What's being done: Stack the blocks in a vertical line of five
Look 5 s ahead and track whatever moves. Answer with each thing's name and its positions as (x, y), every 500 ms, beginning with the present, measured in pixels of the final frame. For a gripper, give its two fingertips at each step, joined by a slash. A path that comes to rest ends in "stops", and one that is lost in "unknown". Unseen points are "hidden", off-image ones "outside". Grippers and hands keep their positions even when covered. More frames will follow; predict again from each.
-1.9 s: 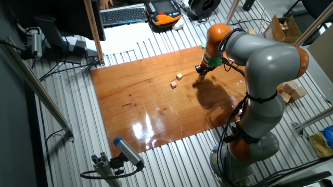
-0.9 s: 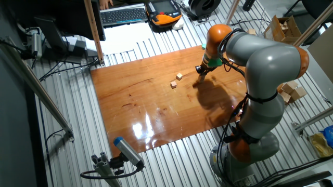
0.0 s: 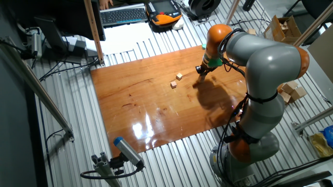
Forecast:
gripper: (201, 74)/(203, 74) (201, 74)/(203, 73) (201, 74)/(203, 73) (200, 74)/(204, 73) (200, 72)/(204, 72) (199, 68)/(203, 68) (196, 66)/(197, 66) (194, 67)/(194, 67) (192, 67)/(192, 67) (185, 69)/(185, 69) (181, 73)/(181, 73)

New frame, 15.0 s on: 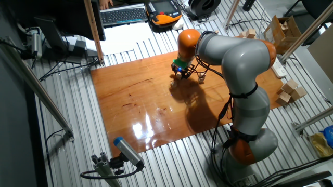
small wooden cube: (179, 76) (179, 76) (179, 76) (179, 76) (180, 74) (182, 73) (186, 73) (191, 72) (195, 71) (199, 70) (201, 70)
gripper: (177, 75)/(180, 77) (177, 75)/(180, 77) (177, 75)/(180, 77) (178, 75)/(180, 77) (179, 73)/(181, 74) (181, 72)/(183, 73) (185, 72)/(187, 72) (190, 71)/(191, 71) (194, 70)/(196, 70) (197, 70)/(198, 70) (200, 70)/(201, 69)

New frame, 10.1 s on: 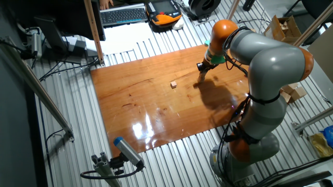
gripper: (201, 72)/(203, 71) (201, 72)/(204, 71) (201, 70)/(205, 70) (200, 66)/(204, 65) (199, 64)/(200, 64) (199, 63)/(199, 63) (199, 62)/(199, 62) (196, 61)/(196, 61) (192, 62)/(192, 62) (186, 64)/(186, 64) (186, 65)/(186, 65)

